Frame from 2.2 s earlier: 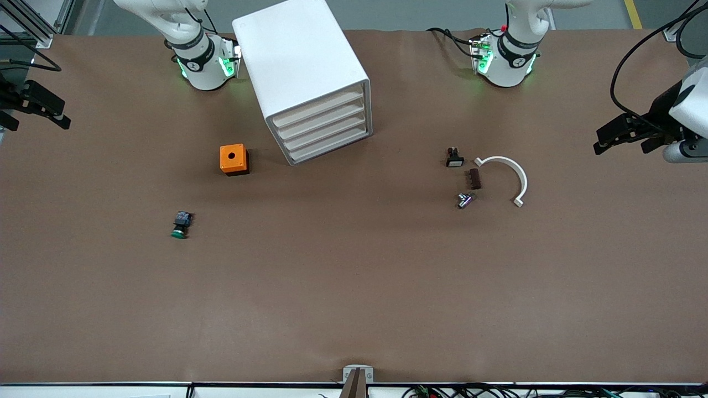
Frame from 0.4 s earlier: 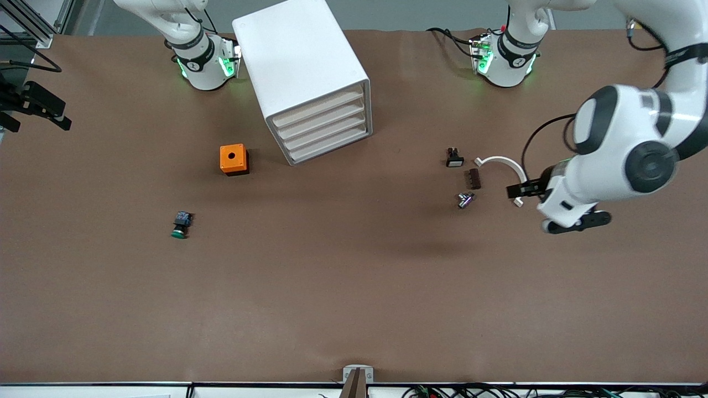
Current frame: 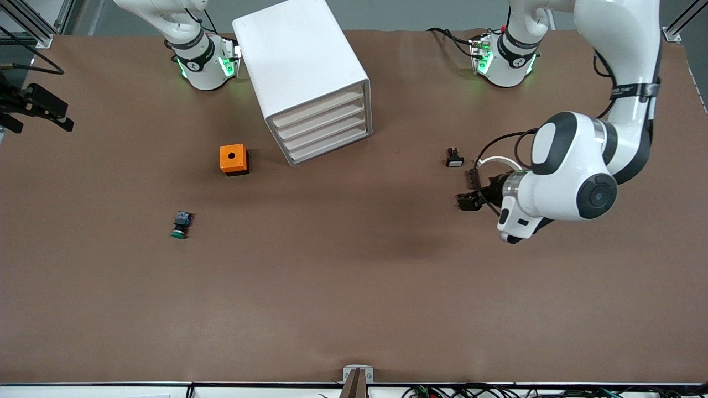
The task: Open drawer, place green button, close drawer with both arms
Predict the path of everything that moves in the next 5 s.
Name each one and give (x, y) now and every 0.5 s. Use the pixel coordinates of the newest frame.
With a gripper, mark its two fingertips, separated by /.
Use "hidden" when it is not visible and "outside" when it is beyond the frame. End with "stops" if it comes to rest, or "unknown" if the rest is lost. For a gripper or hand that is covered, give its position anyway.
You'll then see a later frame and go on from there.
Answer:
white drawer: (311, 111) (311, 111) (311, 111) (311, 111) (311, 111) (311, 111) (311, 111) (311, 111) (311, 112) (317, 122) (323, 132)
robot's left gripper: (459, 198)/(487, 181) (412, 195)/(432, 168) (390, 191)/(399, 161) (376, 176)/(380, 149) (369, 163)/(370, 142) (360, 153)/(360, 134) (352, 138)/(352, 124) (348, 126)/(347, 114) (348, 122)/(348, 118) (350, 130)/(350, 127) (360, 150)/(360, 147)
robot's right gripper: (24, 130)/(71, 128) (60, 166)/(101, 165) (82, 198)/(120, 196) (129, 212)/(160, 214) (150, 211)/(178, 214) (163, 215)/(190, 219) (167, 215)/(193, 221) (167, 215)/(192, 221) (174, 217)/(190, 220) (177, 216)/(188, 218) (173, 212)/(185, 215)

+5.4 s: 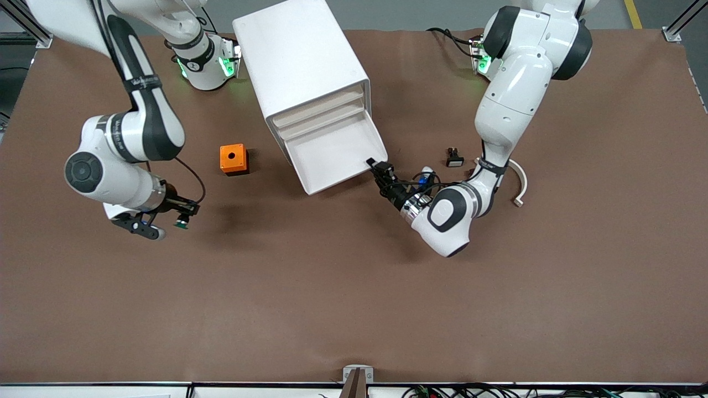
green push button: (185, 214) (232, 196) (271, 177) (303, 158) (328, 150) (337, 151) (345, 152) (348, 154) (348, 156) hidden hidden
robot's left gripper: (368, 163)/(367, 160) (372, 172)/(371, 168) (373, 179)/(372, 164) (376, 197)/(381, 172) (384, 206)/(400, 179) (382, 226)/(405, 204) (375, 234)/(401, 217) (377, 235)/(404, 219) (373, 232)/(401, 218) (361, 232)/(390, 220) (362, 233)/(391, 220)
robot's right gripper: (183, 204)/(195, 209) (230, 184)/(242, 191) (275, 165)/(286, 173) (305, 147)/(315, 156) (328, 141)/(337, 150) (341, 142)/(350, 151) (345, 143)/(353, 151) (349, 146)/(357, 155) (347, 144)/(361, 158) (328, 142)/(356, 153) (293, 161)/(328, 163)

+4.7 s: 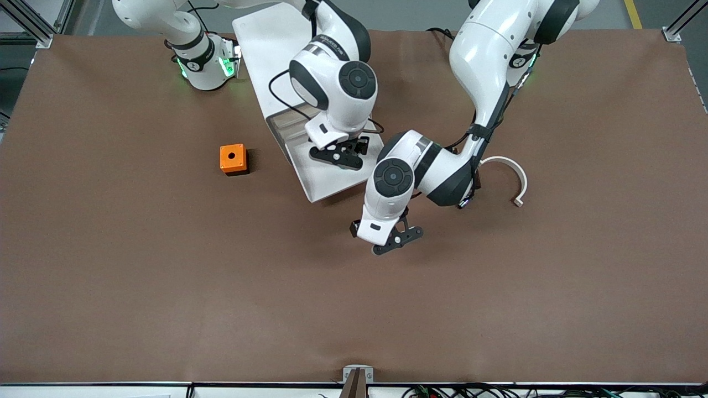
green push button: hidden hidden (348, 156) hidden hidden hidden hidden (332, 124) hidden hidden hidden
white drawer: (331, 148) (331, 148) (331, 148) (331, 148) (326, 139) (322, 131) (317, 121) (313, 115) stops
robot's left gripper: (362, 232)/(390, 220) (362, 233)/(391, 220) (356, 227)/(385, 215) (344, 211)/(372, 202) (334, 196)/(362, 189) (324, 183)/(352, 175) (316, 171)/(343, 161) (312, 165)/(336, 151) (307, 154)/(331, 140) stops
robot's right gripper: (320, 146)/(351, 153) (273, 168)/(309, 168) (183, 180)/(223, 176) (90, 173)/(133, 166) (64, 174)/(107, 167) (25, 170)/(71, 167) (10, 144)/(56, 142) (9, 136)/(57, 133) (14, 128)/(62, 124) (19, 119)/(66, 115) (19, 117)/(66, 115)

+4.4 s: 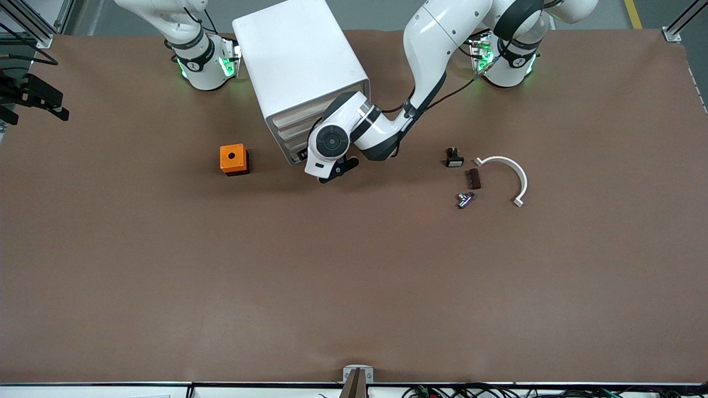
robot's left gripper: (306, 151)/(330, 138) (306, 152)/(331, 139) (317, 173)/(342, 159) (333, 181)/(362, 170) (407, 187)/(443, 183) (484, 205)/(522, 198) (529, 195)/(568, 192) (572, 187)/(613, 185) (594, 178)/(638, 175) (603, 174)/(649, 171) (607, 176)/(653, 173)
robot's right gripper: (19, 121)/(66, 117) (20, 117)/(67, 115) (9, 113)/(57, 111) (10, 112)/(58, 109) (12, 109)/(60, 107) (15, 105)/(62, 102) stops

